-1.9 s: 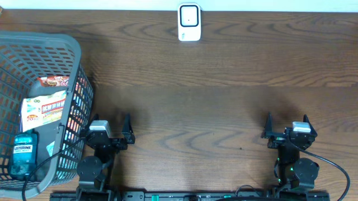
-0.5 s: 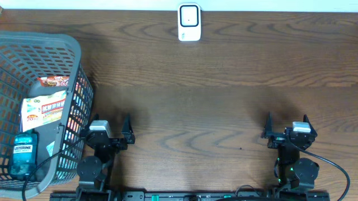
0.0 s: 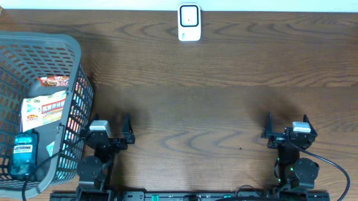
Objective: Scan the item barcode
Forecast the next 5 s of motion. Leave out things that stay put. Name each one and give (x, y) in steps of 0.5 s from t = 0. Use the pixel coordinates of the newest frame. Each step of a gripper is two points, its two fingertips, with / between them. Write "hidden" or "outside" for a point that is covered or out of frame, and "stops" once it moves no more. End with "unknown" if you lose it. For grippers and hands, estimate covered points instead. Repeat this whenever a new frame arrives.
robot's left gripper: (99, 115)/(127, 115) (96, 115)/(125, 114) (104, 113)/(133, 117) (106, 107)/(137, 116) (90, 99)/(123, 99) (71, 85)/(106, 75) (21, 114)/(36, 81) (38, 125)/(44, 95) (43, 129)/(48, 102) (54, 122)/(55, 109) (53, 113)/(53, 112)

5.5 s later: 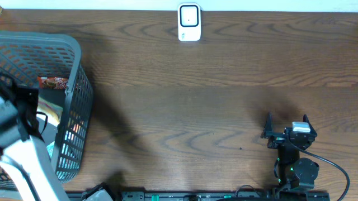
large white and yellow packet: (40, 109) (50, 116) (51, 117) (51, 117) (51, 117) (51, 115) (50, 116) (29, 98) (79, 99) (128, 101) (178, 103)
robot's left gripper: (24, 98)/(25, 97) (3, 116)/(7, 92) (29, 140)/(32, 114) (52, 136)/(54, 124) (50, 142)/(56, 117) (53, 132)/(56, 117) (53, 123)/(54, 122) (22, 102)/(22, 101) (51, 55)/(51, 54) (154, 76)/(155, 76) (173, 103)/(174, 102)

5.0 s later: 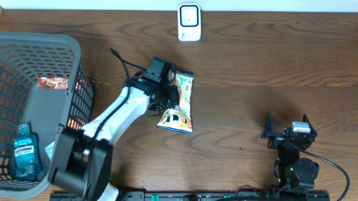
robot's left gripper: (173, 103)/(174, 102) (163, 109)/(181, 106) (157, 90)/(183, 87) (118, 72)/(151, 68) (41, 81)/(75, 60) (21, 129)/(33, 96) (52, 148)/(46, 119) (62, 152)/(51, 127) (65, 150)/(56, 128) (67, 153)/(59, 132) (62, 148)/(62, 147)

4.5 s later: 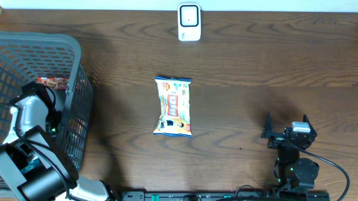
small teal packet: (62, 150) (62, 150) (62, 150) (62, 150) (62, 150) (62, 150) (62, 150) (61, 149) (57, 145) (48, 136) (29, 123)
robot's left gripper: (67, 153)/(59, 132) (62, 148)/(62, 147) (47, 131)/(47, 130) (48, 155)/(52, 127) (42, 168)/(46, 138) (46, 169)/(52, 142) (52, 169)/(56, 143) (54, 157)/(55, 152) (54, 152)/(55, 146) (34, 137)/(34, 131) (19, 123)/(19, 116)

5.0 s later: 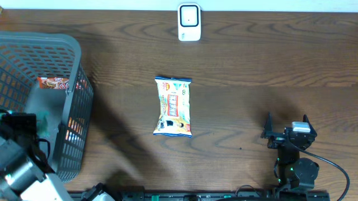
small teal packet: (29, 123) (39, 73) (109, 69) (174, 74) (198, 101) (203, 109) stops
robot's left gripper: (19, 123)/(19, 116) (35, 72)/(37, 67) (95, 53)/(99, 51) (181, 71)/(186, 71) (190, 98)/(198, 98) (184, 79)/(209, 80) (86, 46)/(122, 37) (31, 125)/(27, 91) (44, 130)/(49, 100) (57, 139)/(67, 114) (70, 142)/(76, 118)

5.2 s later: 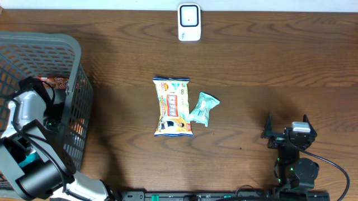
small orange pack: (73, 129) (70, 123) (93, 110) (115, 97) (133, 92) (136, 97) (137, 100) (138, 109) stops
robot's left gripper: (73, 140)/(78, 117) (71, 129)/(74, 121) (22, 89)/(25, 78) (102, 79)/(111, 73) (126, 89)/(136, 85) (129, 93)/(138, 90) (133, 102)/(141, 99) (126, 110)/(151, 103) (123, 94)/(151, 87) (75, 74)/(110, 61) (16, 107)/(33, 75)

